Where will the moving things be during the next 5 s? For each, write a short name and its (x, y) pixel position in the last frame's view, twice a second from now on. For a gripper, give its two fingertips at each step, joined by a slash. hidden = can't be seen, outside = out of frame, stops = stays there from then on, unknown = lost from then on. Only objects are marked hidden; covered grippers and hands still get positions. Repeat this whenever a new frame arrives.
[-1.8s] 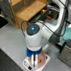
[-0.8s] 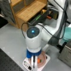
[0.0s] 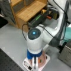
orange toy carrot: (36, 60) (36, 61) (36, 61) (36, 58) (34, 53) (30, 52) (29, 52) (27, 52) (27, 52) (26, 52) (27, 51)
pink pan with white handle: (38, 58) (38, 57) (38, 56) (39, 56) stops
gripper: (36, 55)/(36, 65) (36, 57)/(36, 64) (36, 58)/(36, 63) (36, 57)/(36, 61) (34, 52)/(34, 57) (29, 50)/(28, 54) (27, 50)/(25, 54) (27, 50)/(24, 54) (26, 50)/(24, 54) stops

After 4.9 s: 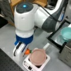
orange toy carrot: (26, 52) (28, 50) (30, 47) (32, 45) (36, 41) (42, 38) (47, 34) (52, 31) (57, 29) (62, 29) (66, 28)
gripper: (26, 49)/(24, 54) (27, 49)/(24, 54) (29, 46)/(26, 50) (32, 42)/(29, 46) (36, 39)/(33, 43) (42, 36)/(38, 39) (47, 32)/(43, 35) (51, 28)/(48, 31) (57, 27)/(54, 30) (62, 26)/(59, 29) (65, 26)/(63, 29)

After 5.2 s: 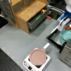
orange toy carrot: (68, 28) (69, 28) (70, 29) (67, 34) (67, 34) (67, 34) stops
gripper: (67, 26)/(64, 29) (69, 26)/(66, 29) (69, 26)/(66, 29) outside/(67, 30) outside/(66, 30) (70, 25)/(65, 30) (70, 25)/(64, 31) (67, 25)/(62, 31) (61, 25)/(58, 32) (55, 27)/(56, 34) (52, 26)/(57, 33)

